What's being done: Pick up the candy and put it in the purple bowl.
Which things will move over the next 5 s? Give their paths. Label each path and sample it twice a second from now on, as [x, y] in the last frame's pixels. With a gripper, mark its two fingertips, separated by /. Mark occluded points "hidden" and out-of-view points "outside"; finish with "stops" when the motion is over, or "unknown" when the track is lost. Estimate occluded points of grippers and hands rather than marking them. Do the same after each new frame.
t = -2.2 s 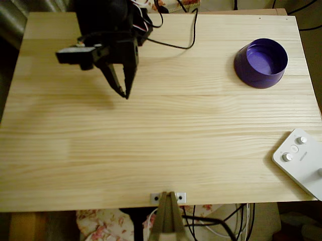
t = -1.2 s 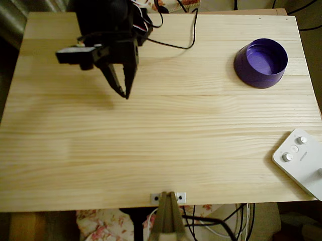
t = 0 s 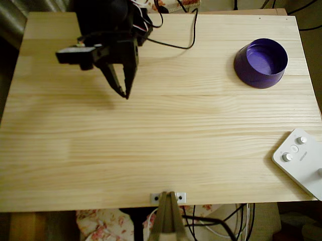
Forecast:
wrapped candy: hidden hidden hidden hidden hidden hidden hidden [227, 28] [206, 75] stops
gripper: [126, 99]/[126, 99] [126, 99]/[126, 99] [126, 99]/[126, 99] [126, 99]/[126, 99] [142, 96]/[142, 96] [133, 98]/[133, 98] [140, 96]/[140, 96] [131, 98]/[131, 98] [130, 98]/[130, 98] [123, 99]/[123, 99] [115, 91]/[115, 91]

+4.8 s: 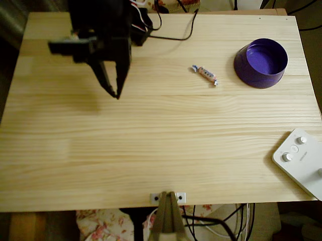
wrapped candy: [206, 75] [206, 75] [206, 75] [206, 75] [206, 75] [206, 75] [206, 75] [207, 75] [207, 74] [212, 74] [221, 74]
gripper: [118, 99]/[118, 99] [117, 64]/[117, 64] [195, 32]/[195, 32] [224, 43]/[224, 43] [214, 68]/[209, 72] [208, 73]/[201, 79] [206, 64]/[196, 72] [220, 63]/[210, 72] [218, 71]/[208, 79] [212, 74]/[207, 78] [207, 75]/[203, 77]

